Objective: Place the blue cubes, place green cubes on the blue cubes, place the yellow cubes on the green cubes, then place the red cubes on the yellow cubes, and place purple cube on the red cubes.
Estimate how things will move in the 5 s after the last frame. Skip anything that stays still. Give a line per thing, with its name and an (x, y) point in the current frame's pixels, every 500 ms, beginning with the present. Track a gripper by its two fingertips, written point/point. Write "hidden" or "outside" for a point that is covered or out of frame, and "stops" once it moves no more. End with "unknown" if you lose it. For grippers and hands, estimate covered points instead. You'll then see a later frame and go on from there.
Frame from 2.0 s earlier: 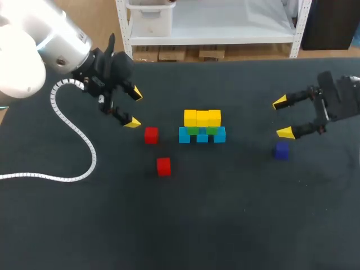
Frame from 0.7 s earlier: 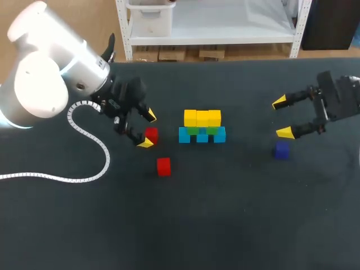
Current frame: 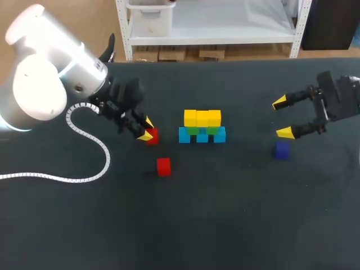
red cube: (151, 136) (156, 117) (178, 109) (193, 106) (198, 108) (197, 109) (196, 109) stops
robot's left gripper: (151, 129)/(150, 137) (154, 110)/(153, 118) (175, 95)/(174, 104) (196, 96)/(195, 105) (197, 101)/(196, 109) (195, 102)/(195, 110) (196, 101)/(195, 110) (196, 99)/(195, 111) (189, 83)/(187, 108) (165, 109)/(163, 135) (164, 140)/(165, 168)

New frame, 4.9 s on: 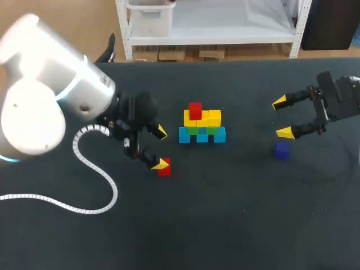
red cube: (164, 167) (173, 169) (183, 170) (192, 172) (231, 169) (233, 169) (236, 170) stops
robot's left gripper: (164, 136)/(164, 163) (163, 149)/(166, 176) (164, 158)/(166, 172) (189, 163)/(191, 173) (229, 161)/(232, 171) (238, 162)/(241, 173) (228, 149)/(234, 179) (177, 157)/(181, 188) (128, 143)/(130, 173) (122, 140)/(124, 171) (123, 140)/(124, 171)
robot's right gripper: (278, 132)/(274, 107) (278, 132)/(274, 107) (278, 132)/(274, 107) (278, 132)/(274, 107) (278, 132)/(274, 107) (278, 132)/(274, 107) (278, 132)/(274, 107) (278, 132)/(274, 107) (278, 132)/(274, 107) (270, 149)/(261, 122) (256, 184)/(245, 155)

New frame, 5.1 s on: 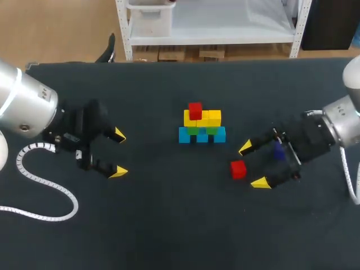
red cube: (238, 170) (238, 170) (242, 162) (251, 129) (241, 101) (228, 98) (221, 102) (214, 107) (212, 109) stops
robot's right gripper: (253, 184)/(242, 154) (244, 180)/(234, 151) (243, 167)/(239, 158) (257, 135)/(256, 125) (244, 98)/(246, 89) (227, 101)/(229, 91) (219, 106)/(221, 97) (215, 108)/(218, 99) (213, 112)/(215, 103) stops

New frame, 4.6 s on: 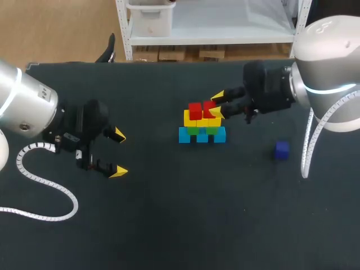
robot's right gripper: (212, 111)/(213, 102) (211, 111)/(213, 102) (211, 111)/(213, 103) (211, 111)/(213, 103) (211, 111)/(212, 102) (210, 115)/(213, 98) (232, 106)/(238, 83) (278, 126)/(285, 102) (291, 153)/(296, 126) (286, 160)/(288, 133) (282, 162)/(284, 135)

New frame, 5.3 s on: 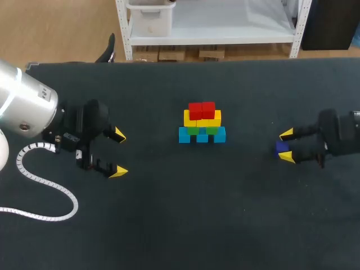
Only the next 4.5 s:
purple cube: (282, 150) (278, 140) (254, 113) (231, 91) (212, 90) (205, 97) (205, 100) stops
robot's right gripper: (281, 156)/(282, 138) (277, 145)/(278, 136) (262, 115)/(263, 106) (230, 93)/(231, 83) (212, 93)/(212, 83) (205, 101)/(205, 92) (205, 105)/(205, 96) stops

